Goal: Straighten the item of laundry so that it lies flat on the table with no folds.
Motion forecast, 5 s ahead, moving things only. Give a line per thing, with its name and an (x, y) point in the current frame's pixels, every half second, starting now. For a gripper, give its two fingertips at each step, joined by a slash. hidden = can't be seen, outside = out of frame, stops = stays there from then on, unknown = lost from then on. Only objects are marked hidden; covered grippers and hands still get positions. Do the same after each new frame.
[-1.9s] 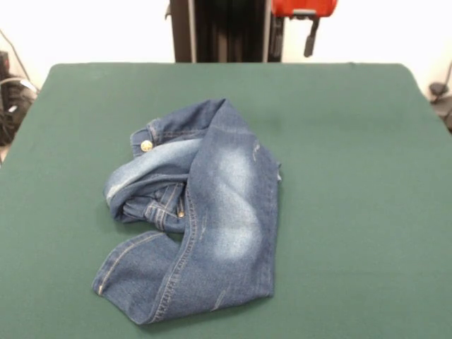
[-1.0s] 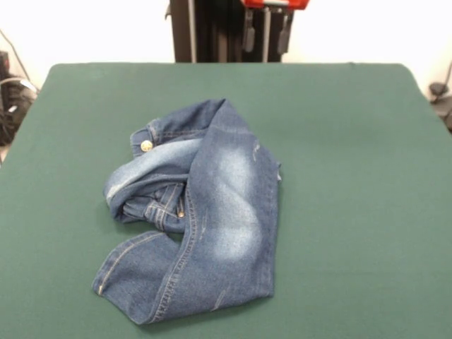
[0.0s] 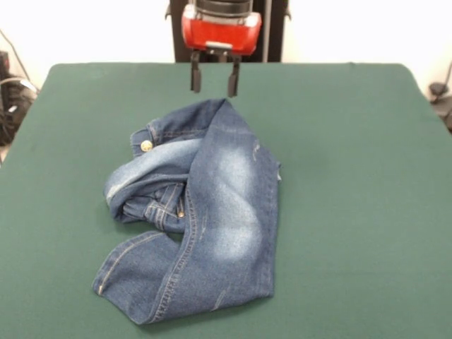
red robot gripper: (196, 92)/(232, 96) (193, 107)/(228, 110) (192, 121)/(226, 122) (185, 122)/(221, 121) (184, 106)/(222, 108) (171, 93)/(212, 101) (146, 89)/(184, 100) (133, 91)/(163, 107) (168, 98)/(190, 115) (157, 105)/(173, 123) (110, 105)/(119, 124)

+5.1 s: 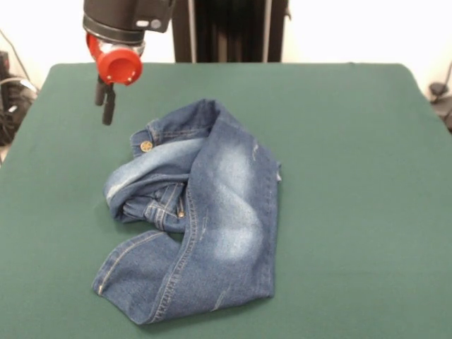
blue denim jeans: (197, 215) (197, 215) (197, 215) (197, 215) (197, 215) (198, 214) (199, 213) (197, 211) (195, 207) (190, 194) (189, 186)
red robot gripper: (99, 105)/(107, 124) (110, 106)/(119, 126) (124, 107)/(135, 125) (149, 107)/(162, 124) (171, 119)/(184, 134) (180, 126)/(195, 140) (185, 130)/(198, 141) (183, 134)/(188, 138) (175, 126)/(180, 129) (162, 94)/(167, 98) (156, 74)/(162, 78)

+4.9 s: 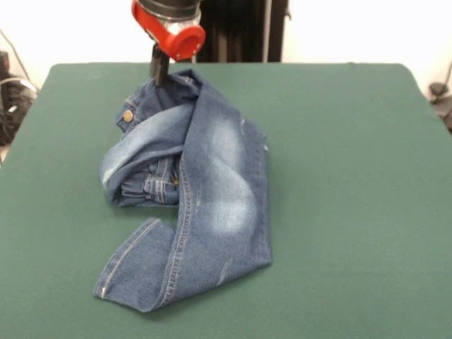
blue denim jeans: (189, 189) (190, 173) (180, 147) (142, 113) (112, 94) (104, 90) (108, 90) (103, 79) (95, 69) (108, 85) (124, 120)
red robot gripper: (154, 81)/(160, 85) (163, 46)/(169, 51) (168, 25)/(175, 30) outside outside outside outside outside outside outside outside

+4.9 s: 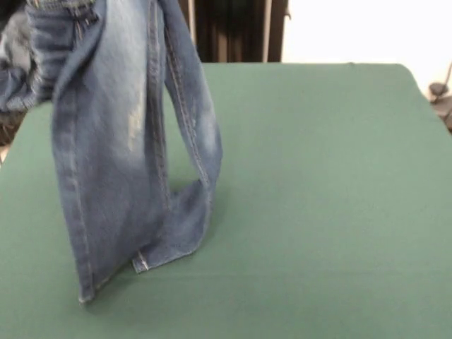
blue denim jeans: (121, 115) (135, 137) (144, 153) (153, 168) (157, 173) (146, 169) (130, 162) (124, 157) (124, 156) (122, 152) (122, 145)
red robot gripper: outside outside outside (107, 32)/(120, 37) (115, 33)/(127, 37) (97, 31)/(107, 35) (65, 26)/(74, 30) (57, 24)/(67, 29) (61, 23)/(70, 27) (62, 16)/(71, 19) (69, 7)/(78, 11)

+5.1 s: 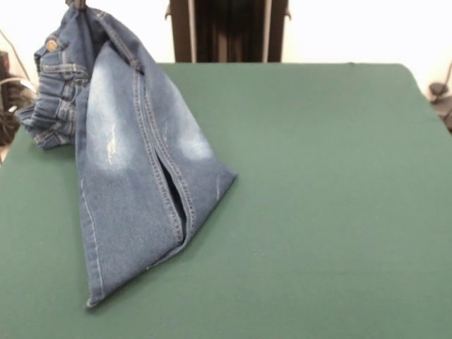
blue denim jeans: (122, 144) (122, 144) (122, 145) (124, 155) stops
red robot gripper: (71, 5)/(80, 9) (72, 6)/(81, 10) (66, 7)/(80, 12) (63, 8)/(93, 14) (82, 12)/(117, 18) (89, 22)/(126, 28) (84, 35)/(125, 41) (82, 43)/(126, 51) (85, 55)/(133, 63) (100, 71)/(149, 79) (107, 83)/(158, 92)

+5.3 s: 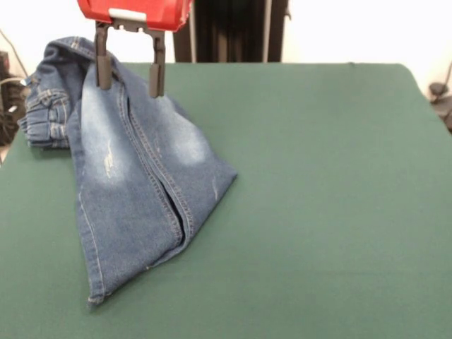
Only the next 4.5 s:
red robot gripper: (105, 89)/(156, 97) (95, 94)/(148, 102) (86, 92)/(140, 101) (97, 108)/(150, 115) (117, 122)/(172, 126) (117, 128)/(173, 130) (113, 132)/(169, 132) (122, 152)/(177, 148) (133, 162)/(184, 155) (150, 165)/(200, 157)

